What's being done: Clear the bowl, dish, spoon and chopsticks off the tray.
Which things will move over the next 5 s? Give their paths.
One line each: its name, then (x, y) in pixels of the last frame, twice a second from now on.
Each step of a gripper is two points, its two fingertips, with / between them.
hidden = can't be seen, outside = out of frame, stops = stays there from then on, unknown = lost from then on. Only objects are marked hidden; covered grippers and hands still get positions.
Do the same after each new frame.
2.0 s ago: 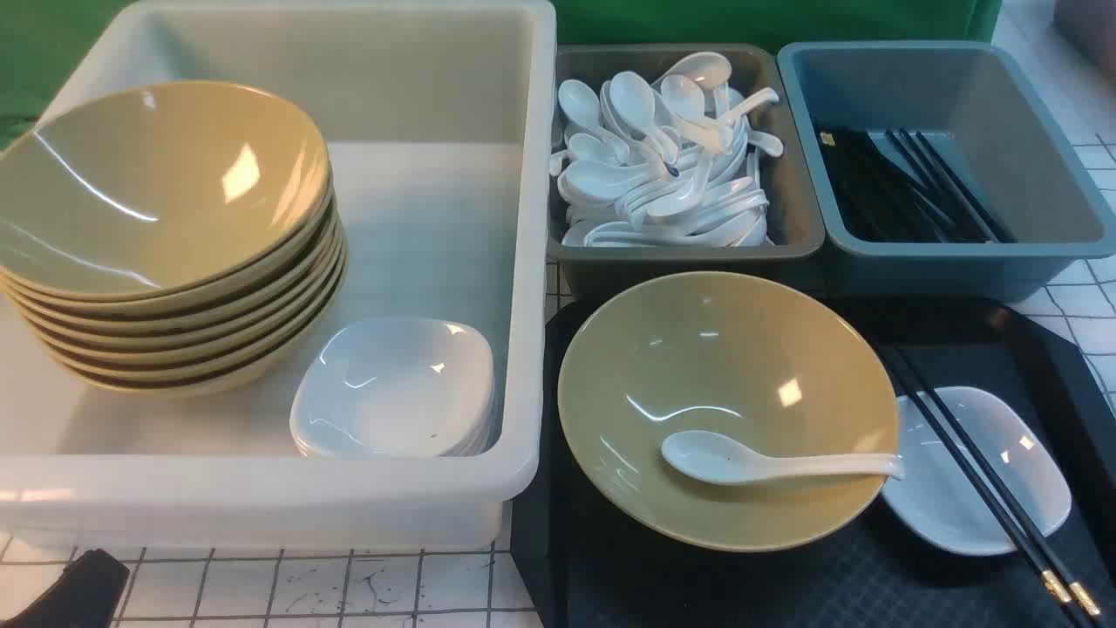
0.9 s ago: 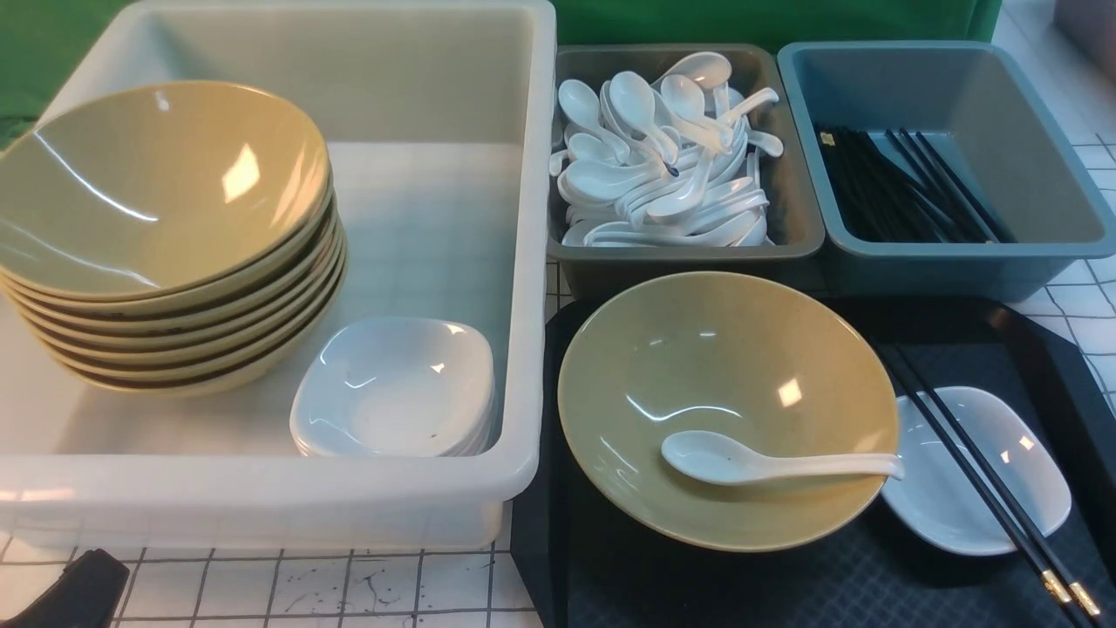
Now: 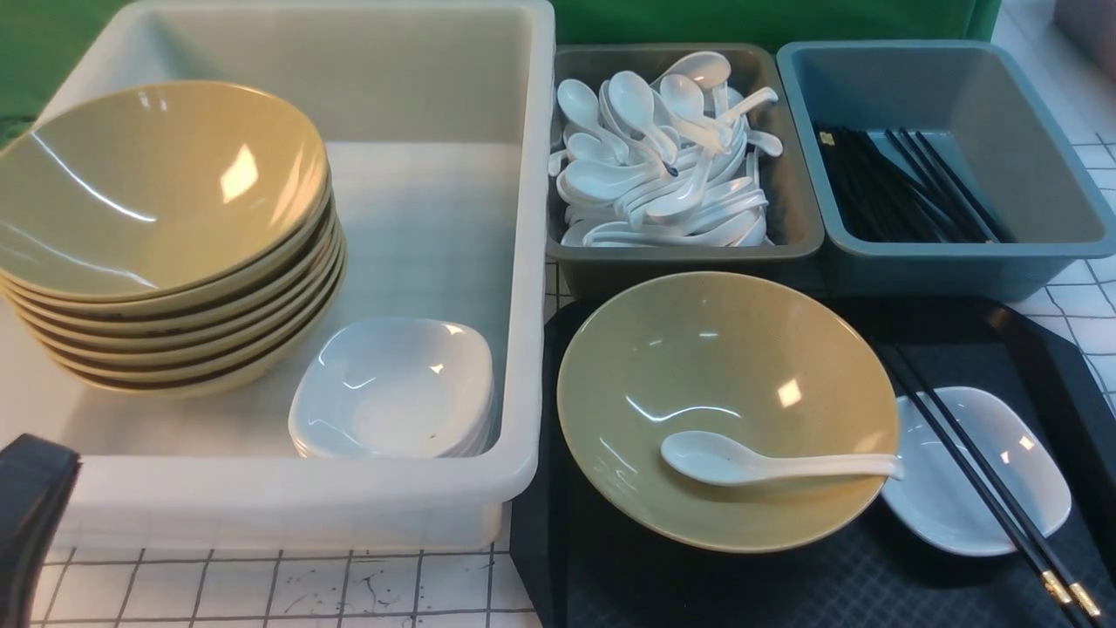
black chopsticks: (987, 483) (987, 483) (987, 483) (987, 483) (989, 483) (996, 479) (1031, 383) (989, 117) (895, 84) (895, 139) (895, 194)
robot's left gripper: (62, 464)/(62, 464) (263, 575)/(264, 575) (338, 522)/(339, 522) (369, 505)/(369, 505) (392, 500)/(392, 501) (395, 486)/(395, 486) (405, 381)/(405, 381) (415, 157)/(416, 157) (405, 156)/(405, 156) (403, 169)/(403, 169) (426, 365)/(426, 365)
robot's right gripper: outside outside (1079, 490)/(1094, 481) (1056, 413)/(1077, 405) (961, 432)/(1022, 409) (968, 442)/(987, 435) (1068, 402)/(1081, 399) (971, 42)/(983, 40) (912, 83)/(924, 84) (936, 26)/(993, 27) outside

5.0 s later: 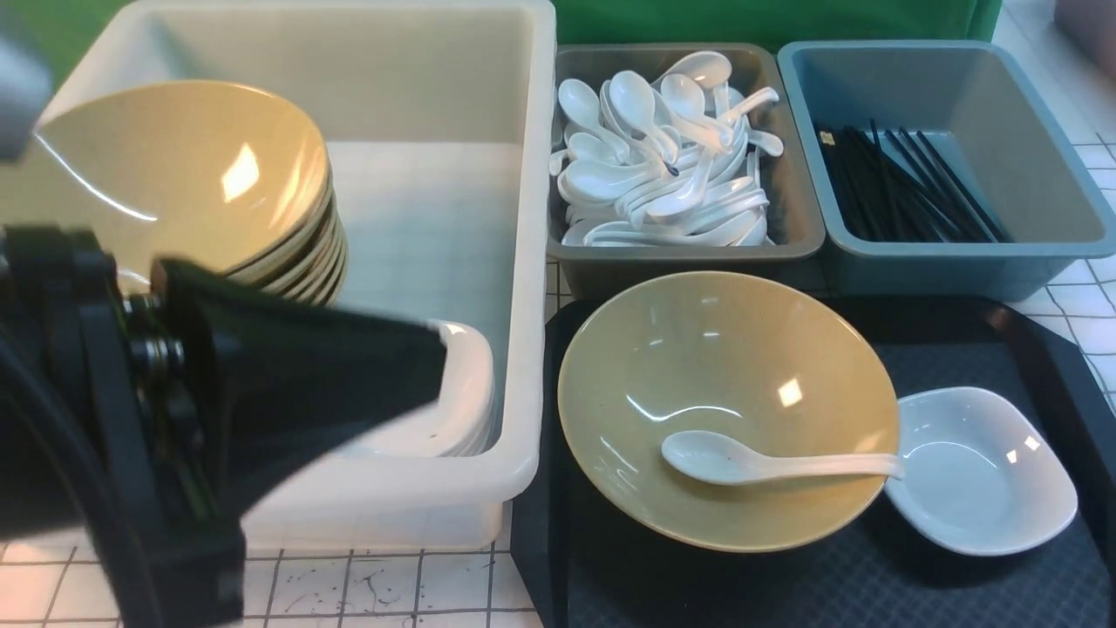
small white dish: (978, 471) (978, 471) (978, 471) (974, 469) (964, 461) (998, 449) (962, 380) (592, 334) (369, 325) (389, 348) (409, 360)
robot's left gripper: (426, 365)/(426, 365) (424, 420)/(424, 421) (424, 427)/(424, 427) (424, 393)/(424, 393) (423, 380)/(423, 381) (424, 391)/(424, 391) (348, 372)/(348, 372) (46, 351)/(46, 351) outside outside outside
robot's right gripper: outside (1096, 435)/outside (1060, 421)/outside (1008, 440)/(1078, 470) (995, 427)/(1035, 441) (1110, 384)/outside outside (609, 87)/(615, 83) (444, 180)/(450, 177) (455, 213)/(465, 210) (459, 162)/(516, 137)

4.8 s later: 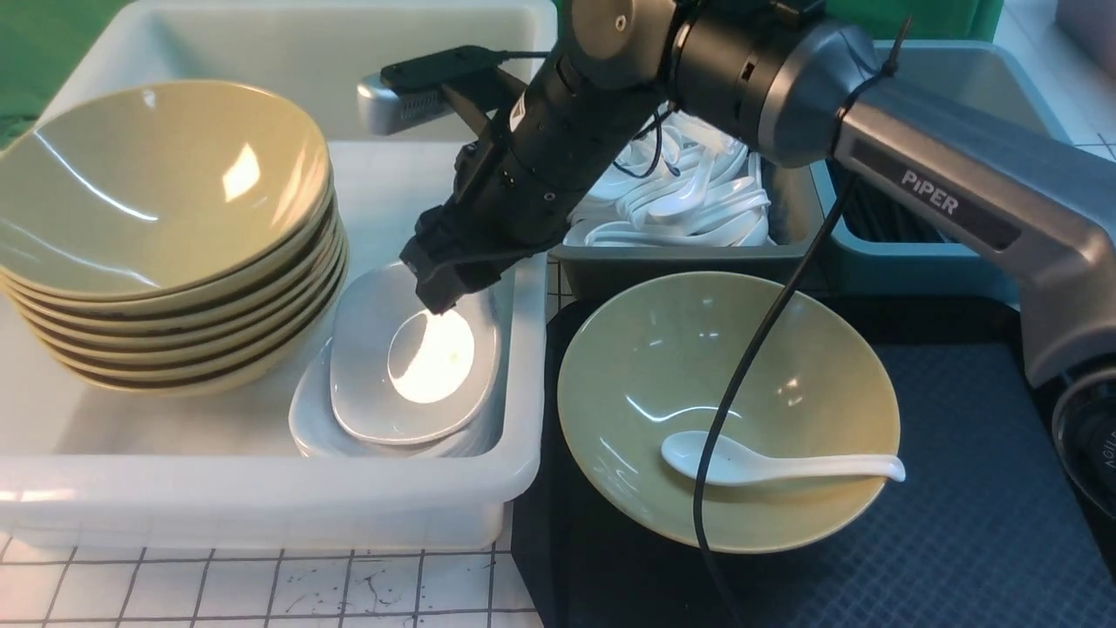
small white dish: (415, 354) (401, 370) (387, 386) (387, 386) (387, 386) (387, 386) (387, 386) (387, 386) (387, 386) (387, 386) hidden
white soup spoon: (774, 461) (774, 461) (774, 461) (785, 455) (795, 449) (793, 407) (738, 219) (683, 52) (669, 103) stops
large tan bowl: (729, 412) (729, 412) (729, 412) (737, 411) (745, 410) stops
robot's left gripper: outside outside (97, 423)/(98, 424) (107, 433)/(107, 433) (107, 436)/(108, 437) (108, 437)/(108, 437) (179, 289)/(179, 289) (201, 95)/(201, 95) (244, 187)/(245, 187) (486, 338)/(486, 338) (767, 502)/(768, 502)
robot's right gripper: (451, 212)/(495, 196) outside (802, 219)/(832, 197) (810, 406)/(849, 347) (772, 420)/(808, 361) (816, 413)/(829, 388) (787, 141)/(803, 132) (712, 26)/(731, 22) (750, 40)/(809, 23) outside outside

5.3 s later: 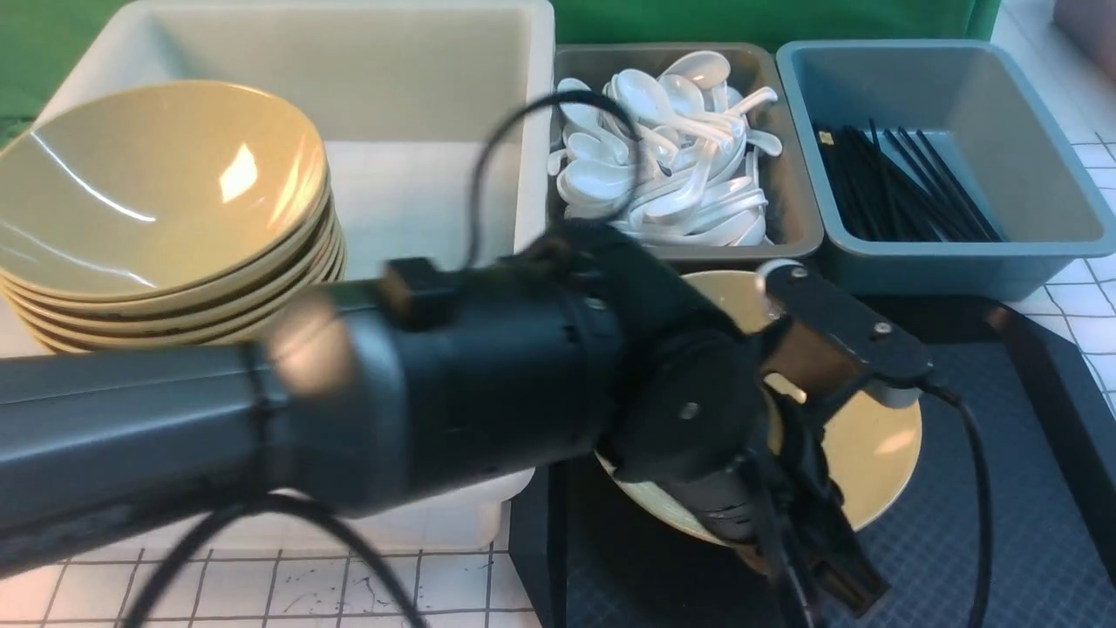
large tan bowl: (752, 410) (750, 410) (761, 345) (774, 276) (329, 84) (115, 106) (118, 138) (131, 155) (144, 172) (150, 180) (150, 180)
robot's left gripper: (807, 535)/(810, 538) (790, 488)/(838, 565) (840, 507)/(844, 513) (958, 389)/(962, 393) (393, 142)/(396, 145) (224, 131)/(226, 134) (245, 173)/(247, 176) (229, 155)/(277, 204) (250, 97)/(279, 100) (219, 437)/(219, 437) (236, 516)/(236, 516)

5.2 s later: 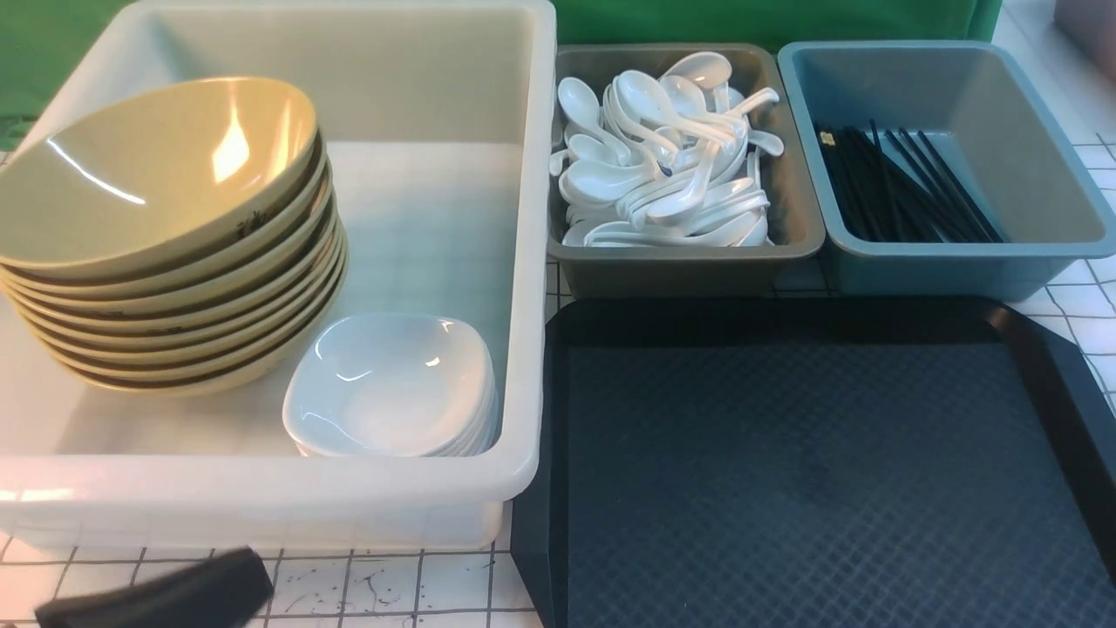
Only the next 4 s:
robot's left gripper: (261, 576)/(261, 576) outside outside outside outside (226, 577)/(226, 577) (92, 581)/(92, 580) (102, 580)/(102, 580) (102, 580)/(102, 580)

